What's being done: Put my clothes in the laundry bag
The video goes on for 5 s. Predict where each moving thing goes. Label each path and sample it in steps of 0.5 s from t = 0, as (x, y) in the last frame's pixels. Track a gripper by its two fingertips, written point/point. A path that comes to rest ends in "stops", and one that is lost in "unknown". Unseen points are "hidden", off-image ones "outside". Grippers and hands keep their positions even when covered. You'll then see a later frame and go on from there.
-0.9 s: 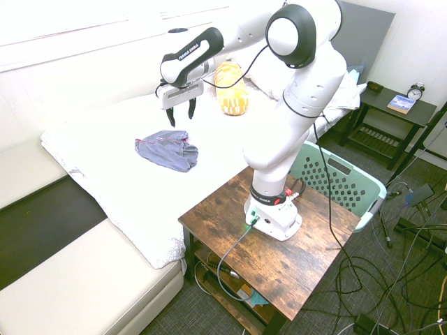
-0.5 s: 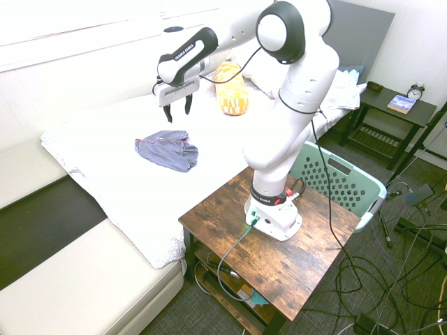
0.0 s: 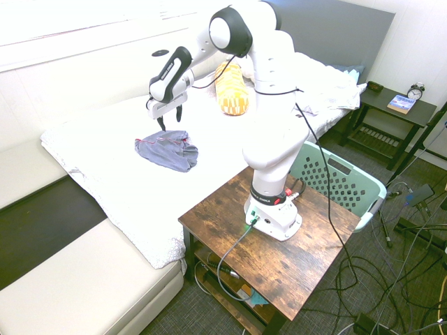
gray cloth with red trim: (168, 149) (168, 149) (168, 149) (168, 149) (168, 150) (168, 150) (168, 150) (166, 137) (177, 111) (243, 90) (311, 100)
robot gripper: (164, 131)/(178, 121) (160, 151)/(174, 143) (154, 155)/(167, 147) (152, 155)/(165, 148) (153, 156)/(162, 152) (154, 156)/(159, 154) (154, 150)/(157, 149) (156, 116)/(159, 115) (177, 68)/(180, 67) (248, 38)/(250, 37) (323, 37)/(326, 36)

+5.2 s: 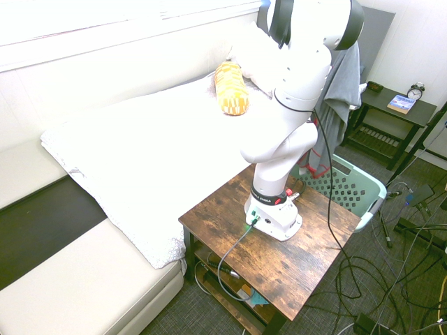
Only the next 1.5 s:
gray cloth with red trim: (334, 108) (329, 146) hidden hidden
robot gripper: (350, 40)/(353, 39) (346, 103)/(349, 101) (347, 118)/(352, 114) (270, 88)/(279, 80)

